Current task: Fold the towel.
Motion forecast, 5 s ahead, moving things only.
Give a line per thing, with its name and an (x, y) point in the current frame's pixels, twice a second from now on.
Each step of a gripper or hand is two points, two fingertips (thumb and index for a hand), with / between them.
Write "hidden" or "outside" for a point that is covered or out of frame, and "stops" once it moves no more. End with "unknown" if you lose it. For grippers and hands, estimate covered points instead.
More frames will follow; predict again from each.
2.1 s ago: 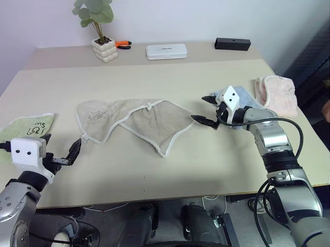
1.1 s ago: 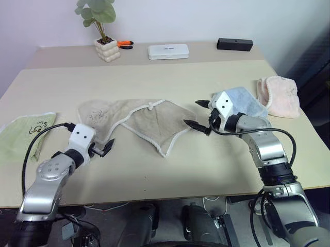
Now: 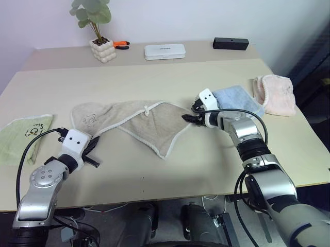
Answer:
beige towel with white trim: (136, 122) (142, 120) (144, 119) (140, 125) (137, 132) (137, 130) (137, 131) (129, 132) (129, 132) (129, 132) (134, 130)
left gripper: (98, 136)/(100, 136) (97, 122)/(100, 122) (84, 114)/(87, 115) (77, 126)/(79, 126) (70, 137)/(72, 138) (78, 132)/(80, 133) (62, 125)/(80, 130) (47, 121)/(68, 123) (47, 118)/(67, 120) (125, 128)/(139, 139) (133, 135)/(147, 147)
right gripper: (184, 114)/(181, 116) (193, 103)/(192, 105) (198, 92)/(197, 95) (199, 101)/(198, 105) (201, 110)/(199, 114) (195, 109)/(193, 113) (199, 98)/(192, 113) (216, 105)/(203, 120) (210, 128)/(195, 135) (186, 122)/(185, 123) (201, 121)/(200, 122)
human hand: outside outside outside outside outside outside (319, 99)/(323, 108) (292, 79)/(296, 86) (274, 72)/(276, 75) stops

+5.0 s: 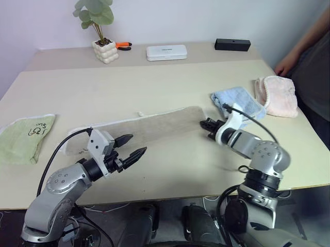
beige towel with white trim: (134, 130) (152, 130) (146, 131) (145, 132) (145, 132) (145, 132) (145, 132) (125, 130) (123, 129) (131, 131) (131, 132)
left gripper: (133, 135)/(147, 147) (138, 134)/(151, 145) (136, 135)/(150, 145) (130, 135)/(145, 143) (120, 138)/(133, 143) (113, 147)/(119, 147) (102, 143)/(105, 142) (74, 122)/(76, 121) (106, 117)/(108, 117) (139, 124)/(148, 130) (124, 123)/(131, 127)
right gripper: (201, 121)/(200, 122) (203, 110)/(202, 111) (171, 125)/(166, 133) (171, 122)/(164, 133) (165, 117)/(162, 124) (158, 111)/(153, 131) (153, 112)/(148, 138) (155, 116)/(150, 141) (164, 117)/(157, 141) (170, 117)/(162, 139) (156, 118)/(152, 127)
human hand: (276, 72)/(278, 76) (273, 71)/(276, 75) (276, 72)/(278, 76) (274, 72)/(276, 76) (273, 71)/(275, 76) (273, 71)/(275, 75) (271, 72)/(274, 76) stops

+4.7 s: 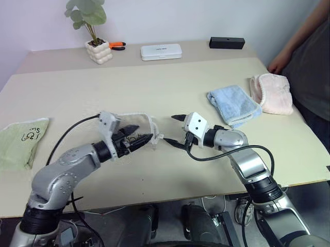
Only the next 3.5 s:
beige towel with white trim: (131, 132) (131, 132) (131, 132) (131, 132) (134, 126) (195, 99) (237, 91) (238, 96)
left gripper: (139, 126)/(153, 134) (114, 121)/(117, 122) (110, 133)/(114, 135) (107, 140)/(111, 141) (108, 140)/(112, 142) (118, 134)/(122, 135) (130, 132)/(133, 133) (133, 133)/(136, 134)
right gripper: (171, 116)/(163, 138) (146, 118)/(145, 120) (160, 119)/(152, 129) (153, 129)/(147, 135) (147, 128)/(145, 129) (202, 96)/(201, 98) (240, 92)/(238, 95) (247, 96)/(245, 100)

